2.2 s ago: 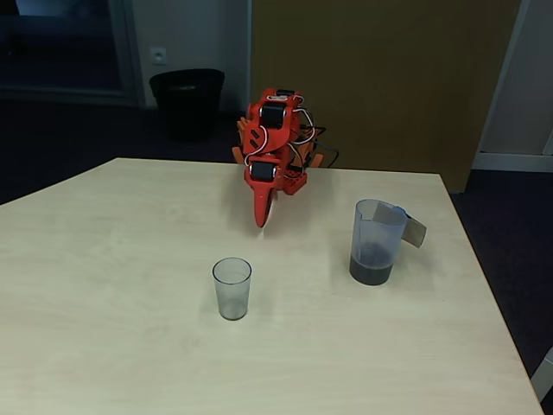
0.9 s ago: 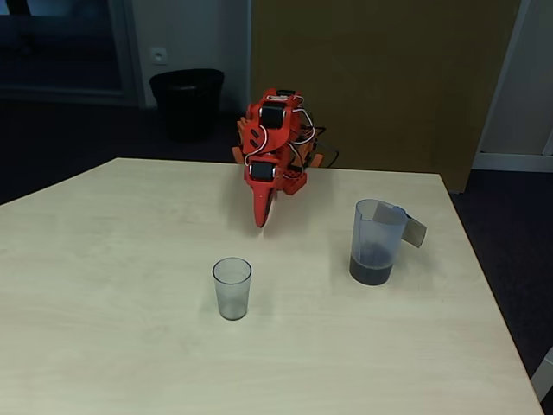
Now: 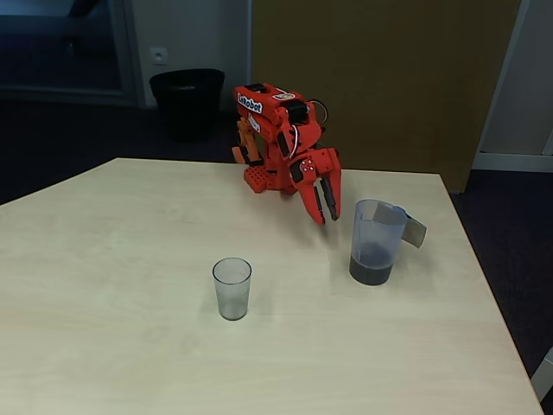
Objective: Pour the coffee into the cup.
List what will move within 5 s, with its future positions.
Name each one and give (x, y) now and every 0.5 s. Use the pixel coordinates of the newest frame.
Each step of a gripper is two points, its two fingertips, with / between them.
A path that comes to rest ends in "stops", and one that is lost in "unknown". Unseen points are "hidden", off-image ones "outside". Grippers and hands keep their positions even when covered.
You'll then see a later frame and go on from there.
translucent plastic pitcher: (380, 240) (380, 240) (380, 240) (380, 240) (380, 240) (380, 240) (380, 240) (380, 242) (378, 245) (377, 248) (375, 252)
gripper: (336, 223)/(329, 225) (365, 215)/(365, 215) (378, 209)/(378, 209) (363, 215)/(363, 215) (392, 202)/(374, 216) (399, 200)/(383, 214) (398, 211)/(386, 221) (410, 206)/(398, 215) (416, 215)/(404, 225) (418, 222)/(406, 231) (421, 228)/(410, 236)

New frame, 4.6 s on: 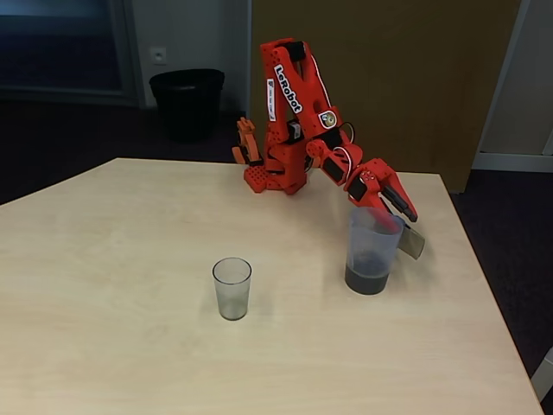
translucent plastic pitcher: (376, 249) (374, 252) (374, 255) (374, 257) (367, 258) (351, 259) (335, 259) (320, 259) (311, 261) (302, 259) (302, 260)
gripper: (419, 224)/(408, 232) (422, 229)/(410, 237) (420, 237)/(411, 243) (415, 241)/(411, 243) (403, 246)/(403, 246) (392, 239)/(392, 239) (370, 236)/(369, 236) (362, 237)/(361, 238) (357, 238)/(356, 238) (345, 235)/(345, 235) (339, 233)/(339, 234)

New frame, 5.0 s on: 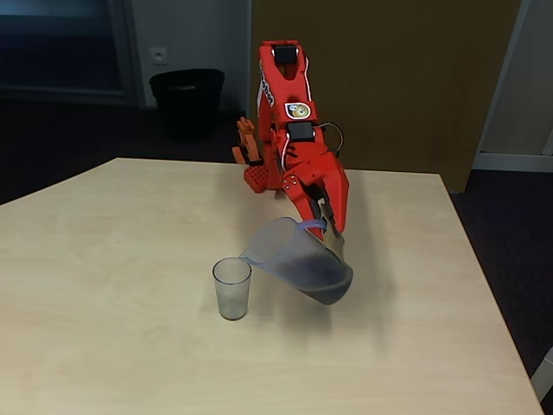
translucent plastic pitcher: (302, 260) (304, 258) (306, 256) (306, 253) (303, 251) (302, 248) (304, 247) stops
gripper: (339, 233)/(339, 234) (335, 229)/(335, 229) (331, 221)/(331, 221) (326, 216)/(325, 217) (320, 215)/(320, 216) (319, 211)/(319, 212) (318, 210)/(317, 210) (320, 209)/(320, 210) (318, 207)/(318, 207) (313, 205)/(313, 206) (312, 204)/(311, 205)

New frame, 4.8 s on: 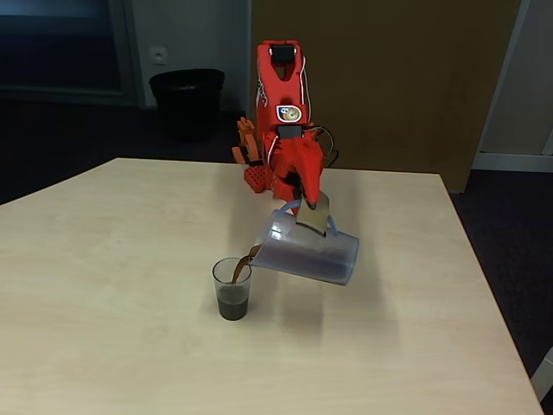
translucent plastic pitcher: (306, 243) (305, 243) (305, 242) (304, 244) (303, 253) (337, 266) (390, 276) (416, 283) (420, 286) (415, 288) (409, 290)
gripper: (312, 203)/(312, 204) (310, 204)/(310, 205) (309, 204)/(309, 205) (309, 203)/(308, 203) (326, 220)/(326, 220) (379, 247)/(379, 247) (444, 260)/(443, 260) (461, 269)/(461, 269) (456, 271)/(455, 271) (454, 271)/(448, 275) (452, 273)/(444, 278)

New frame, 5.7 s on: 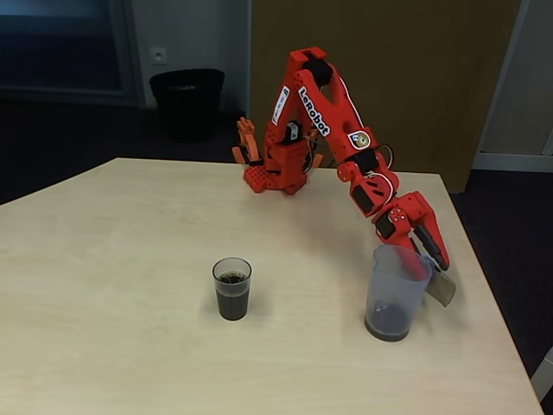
translucent plastic pitcher: (401, 292) (396, 295) (394, 296) stops
gripper: (451, 272)/(441, 279) (450, 271)/(436, 279) (442, 275)/(429, 283) (432, 276)/(419, 283) (423, 269)/(411, 275) (408, 261)/(397, 267) (387, 238)/(387, 238) (335, 237)/(335, 237) (269, 245)/(269, 245) (268, 234)/(268, 234) (273, 230)/(273, 230)

